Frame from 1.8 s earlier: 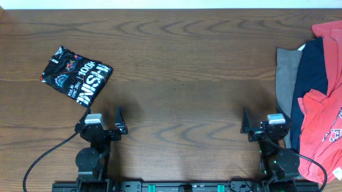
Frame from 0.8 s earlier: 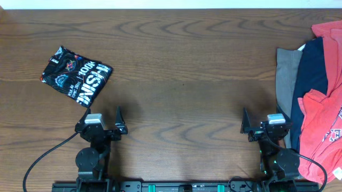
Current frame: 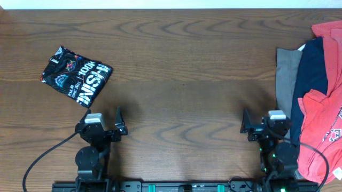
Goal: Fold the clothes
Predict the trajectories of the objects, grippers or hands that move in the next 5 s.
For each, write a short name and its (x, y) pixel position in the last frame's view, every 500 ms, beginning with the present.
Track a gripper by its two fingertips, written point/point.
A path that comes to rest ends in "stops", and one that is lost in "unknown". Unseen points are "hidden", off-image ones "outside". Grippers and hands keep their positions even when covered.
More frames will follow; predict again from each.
red soccer T-shirt: (325, 106) (325, 106) (325, 106) (325, 106) (322, 100) (317, 92) (288, 83) (257, 79) (253, 82) stops
navy blue garment: (315, 105) (315, 105) (315, 105) (315, 105) (315, 105) (315, 105) (312, 104) (307, 101) stops
robot's left gripper: (91, 111)/(118, 108) (88, 104)/(117, 101) (91, 102)/(119, 98) (91, 102)/(119, 98) (91, 102)/(119, 98) (91, 101)/(119, 98) (91, 101)/(119, 97) (91, 99)/(118, 96) (103, 95)/(128, 88) (149, 95)/(168, 89) (176, 93)/(177, 93)
robot's right gripper: (245, 108)/(274, 107) (252, 96)/(282, 97) (285, 98)/(306, 106) (305, 117)/(315, 123) (310, 119)/(310, 119) (289, 87)/(289, 87) (213, 83)/(213, 83) (171, 87)/(177, 83) (219, 75)/(245, 76) (253, 93)/(279, 102) (254, 95)/(280, 105)

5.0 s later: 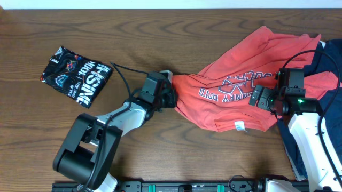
red soccer T-shirt: (253, 82) (204, 71) (166, 62) (165, 63) (162, 66) (162, 73) (162, 74) (162, 74) (162, 74) (161, 75) (160, 78)
robot's left gripper: (176, 93)/(177, 93) (106, 39)/(116, 34) (129, 90)/(150, 81) (159, 102)/(169, 99) (144, 113)/(144, 113) (107, 115)/(123, 104) (143, 124)/(158, 116) (151, 137)/(166, 128) (160, 126)/(163, 123) (144, 130)/(144, 129) (109, 132)/(109, 132)
robot's right gripper: (254, 95)/(280, 105) (254, 95)/(280, 105) (254, 96)/(280, 105) (254, 98)/(280, 107) (254, 98)/(280, 108) (254, 98)/(280, 108) (254, 100)/(280, 109) (254, 101)/(280, 110) (254, 101)/(280, 110) (253, 104)/(279, 113) (243, 102)/(264, 110)

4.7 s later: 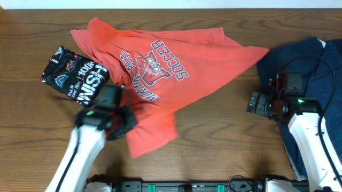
red soccer T-shirt: (160, 76) (159, 79) (158, 79) (158, 79) (168, 69) (181, 60) (186, 70) (183, 40) (183, 15) (193, 55) (194, 78)
robot's left gripper: (128, 125)/(129, 125) (103, 132)/(103, 131) (93, 127)/(94, 126) (96, 122)/(96, 122) (93, 88)/(94, 88) (59, 39)/(60, 39) (83, 24)/(84, 24) outside outside (122, 77)/(122, 77) (120, 128)/(121, 128)
robot's right gripper: (248, 104)/(273, 112) (239, 97)/(258, 106) (236, 83)/(252, 92) (243, 88)/(243, 88) (268, 63)/(268, 63) (310, 37)/(310, 37) (312, 29)/(312, 29) outside outside (287, 73)/(287, 73) (279, 116)/(279, 116)

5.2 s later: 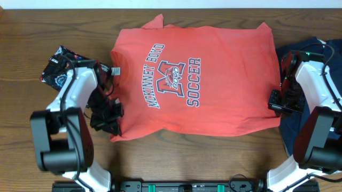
red soccer T-shirt: (194, 81) (193, 81) (192, 73) (192, 64) stops
robot's left gripper: (120, 136)/(120, 136) (117, 136)/(118, 136) (112, 85)/(112, 84) (114, 66)/(115, 66) (112, 69)/(121, 63) (116, 89)/(125, 83) (120, 91)/(129, 86) stops
robot's right gripper: (280, 119)/(280, 119) (282, 120)/(282, 120) (275, 88)/(275, 88) (275, 73)/(275, 73) (275, 65)/(281, 68) (286, 88)/(291, 90) (273, 80)/(283, 85) (273, 78)/(279, 81) (276, 77)/(282, 79) (277, 80)/(277, 80) (276, 63)/(276, 63)

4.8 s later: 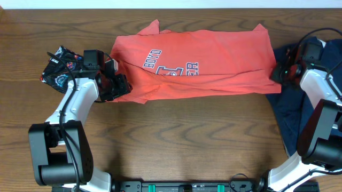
red soccer T-shirt: (192, 64) (192, 64) (192, 64) (192, 64) (192, 64) (192, 64) (192, 64) (192, 64) (174, 75) (168, 78) (168, 78)
black printed shirt: (76, 76) (76, 76) (76, 76) (76, 76) (69, 74) (58, 71) (52, 71) stops
robot's left gripper: (121, 91)/(132, 88) (121, 92)/(132, 88) (119, 88)/(130, 84) (110, 78)/(121, 75) (101, 79)/(109, 76) (84, 83)/(91, 78) (94, 88)/(104, 79) (112, 98)/(118, 94) (91, 113)/(92, 113) (96, 114)/(109, 105) (111, 122)/(124, 118)
robot's right gripper: (275, 75)/(275, 75) (280, 60)/(282, 61) (286, 84)/(286, 84) (297, 99)/(297, 99) (294, 103)/(294, 103) (293, 105)/(293, 105) (289, 104)/(291, 106) (288, 105)/(290, 106) (287, 106)/(290, 108) (284, 106)/(287, 109) (284, 106)/(287, 109)

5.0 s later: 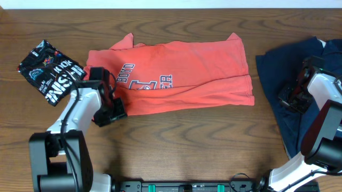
robot's left gripper: (111, 122)/(124, 118) (115, 120)/(117, 119) (123, 91)/(123, 91) (125, 86)/(136, 82) (110, 93)/(122, 88) (109, 105)/(121, 101) stops
robot's right gripper: (284, 106)/(287, 109) (284, 106)/(287, 109) (284, 106)/(287, 109) (284, 106)/(287, 109) (264, 91)/(271, 95) (242, 82)/(251, 85) (247, 81)/(256, 83) (245, 83)/(253, 85) (248, 87)/(248, 87) (246, 68)/(246, 68) (249, 72)/(253, 75)

